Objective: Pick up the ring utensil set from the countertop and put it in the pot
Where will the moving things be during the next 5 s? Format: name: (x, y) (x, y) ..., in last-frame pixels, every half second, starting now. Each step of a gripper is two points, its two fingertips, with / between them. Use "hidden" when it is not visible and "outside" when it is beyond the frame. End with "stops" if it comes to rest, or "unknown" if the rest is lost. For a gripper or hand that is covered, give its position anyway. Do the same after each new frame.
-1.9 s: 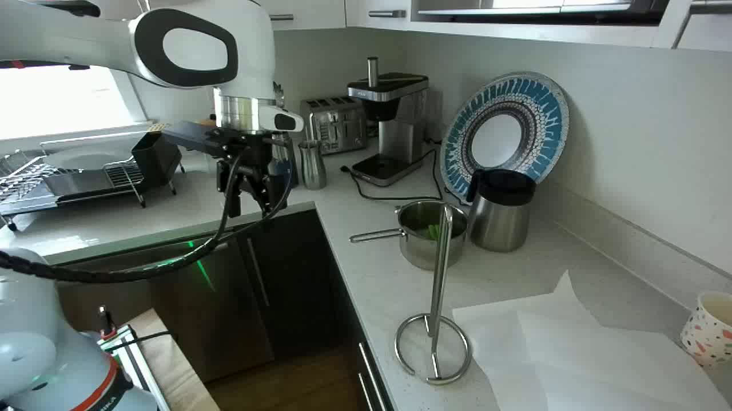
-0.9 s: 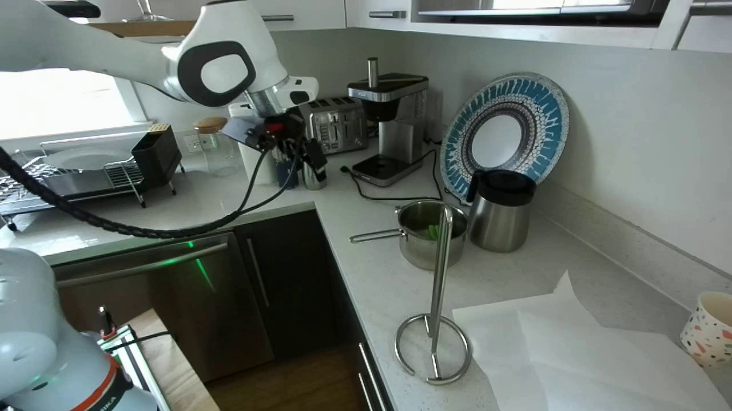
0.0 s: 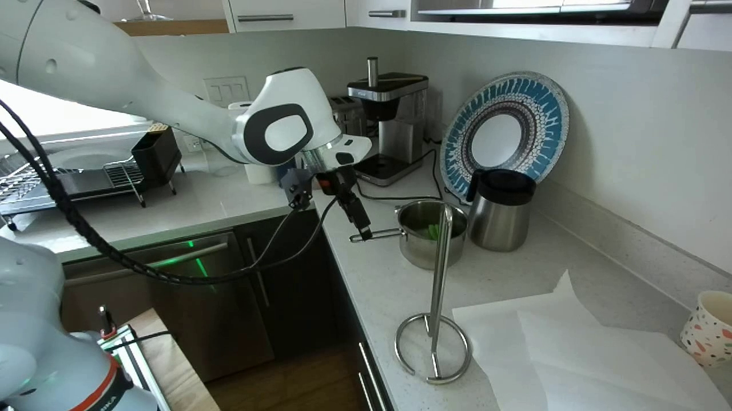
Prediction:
gripper: (368, 238)/(355, 222) (382, 212)/(367, 195) (380, 189)/(364, 177) (386, 188)/(371, 176) (402, 189)/(392, 175) (409, 204)/(401, 191) (427, 201)/(420, 187) (429, 196)/(421, 185) (422, 202)/(414, 193) (419, 210)/(412, 201) (417, 215)/(414, 203)

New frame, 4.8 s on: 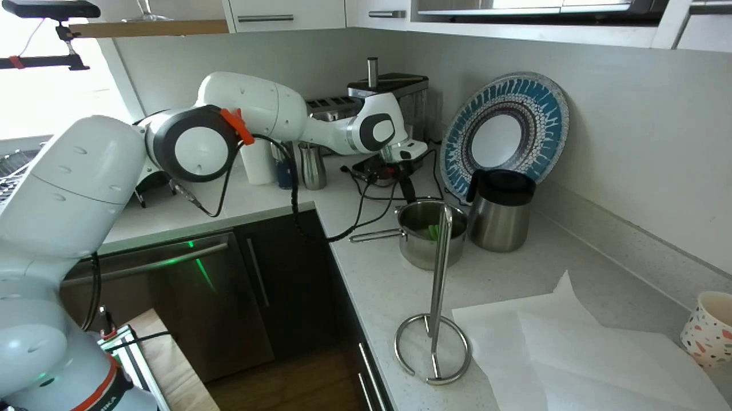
gripper: (417, 214)/(412, 203) (419, 214)/(416, 200) (417, 215)/(414, 202) (417, 210)/(416, 205) (423, 198)/(423, 198) (428, 191)/(426, 187) (413, 211)/(408, 197) (419, 221)/(415, 206) (419, 222)/(415, 205) (414, 226)/(410, 214) (414, 223)/(413, 217)

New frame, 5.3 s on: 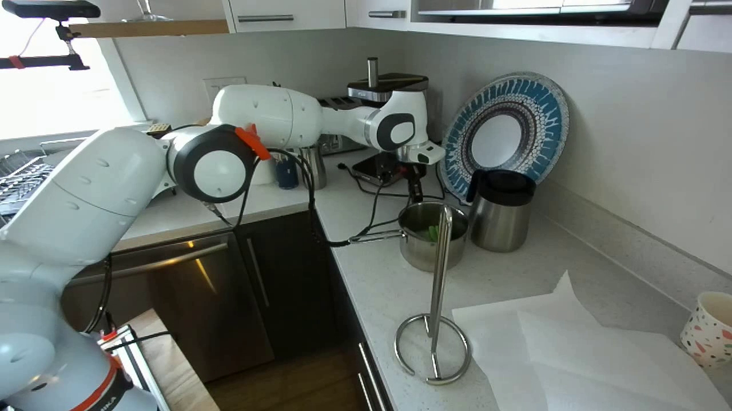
metal measuring spoons on a ring: hidden hidden hidden (414, 209) (414, 209) (414, 209) (416, 211) (420, 208) (432, 184) (441, 160) (456, 152)
gripper: (418, 215)/(417, 209) (427, 195)/(425, 189) (444, 167)/(442, 162) (444, 159)/(442, 156) (428, 197)/(422, 185) (428, 222)/(423, 208) (427, 218)/(424, 211) (427, 213)/(426, 210) (437, 180)/(435, 176) (447, 149)/(446, 146) (463, 140)/(460, 136)

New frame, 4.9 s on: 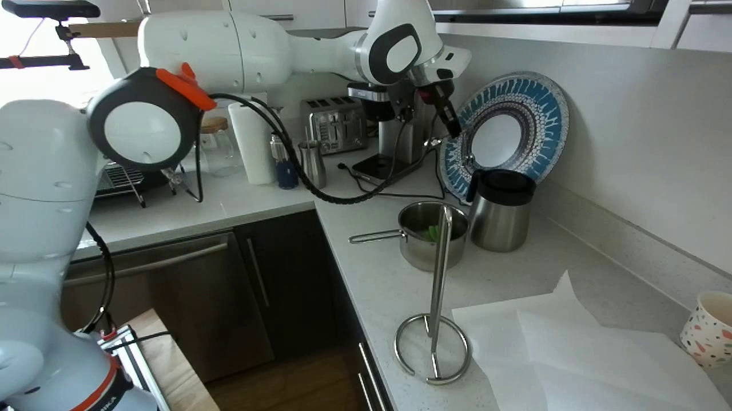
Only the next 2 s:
metal measuring spoons on a ring: (455, 147) (456, 165) (444, 192) (430, 206) (416, 219)
gripper: (458, 139)/(455, 136) (456, 158)/(454, 155) (449, 180)/(447, 176) (424, 203)/(422, 200) (414, 227)/(412, 221)

